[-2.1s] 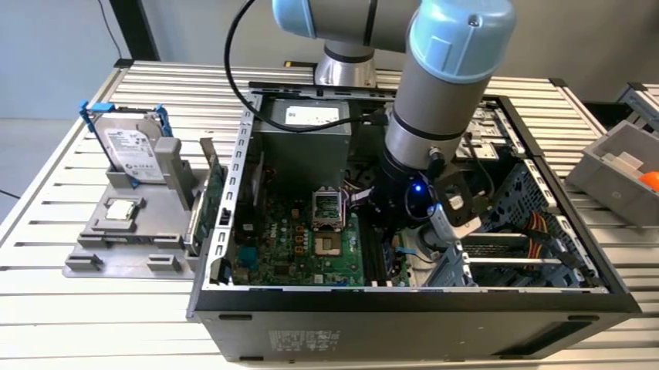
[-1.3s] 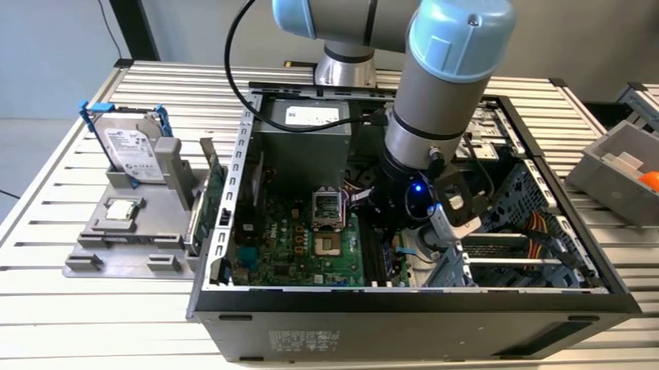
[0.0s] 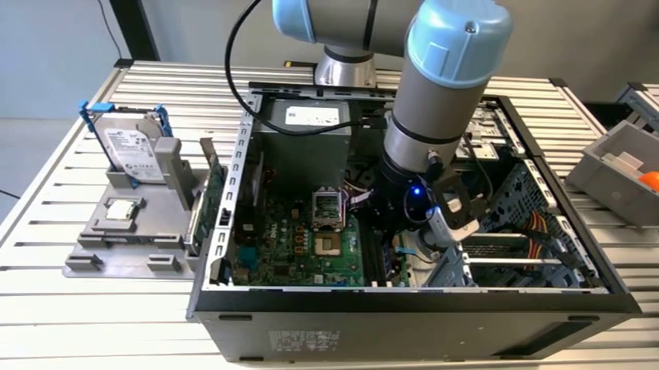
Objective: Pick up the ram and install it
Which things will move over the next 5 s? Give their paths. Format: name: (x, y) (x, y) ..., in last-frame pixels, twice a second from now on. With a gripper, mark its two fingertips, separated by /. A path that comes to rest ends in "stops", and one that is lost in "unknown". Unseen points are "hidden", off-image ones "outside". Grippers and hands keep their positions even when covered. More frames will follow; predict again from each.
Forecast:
gripper: (384, 240)/(384, 240) (384, 241)/(384, 241) (414, 237)/(357, 235) (416, 232)/(359, 230) (419, 225)/(360, 223) (388, 229)/(388, 229) stops

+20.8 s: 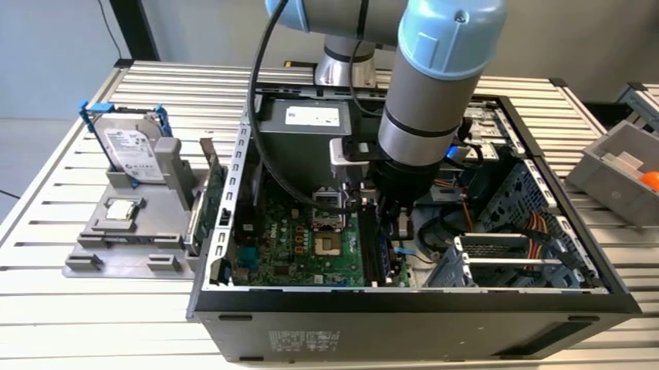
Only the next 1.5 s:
gripper: (381, 235)/(381, 235) (382, 232)/(382, 232) (385, 224)/(385, 224) (388, 215)/(388, 215)

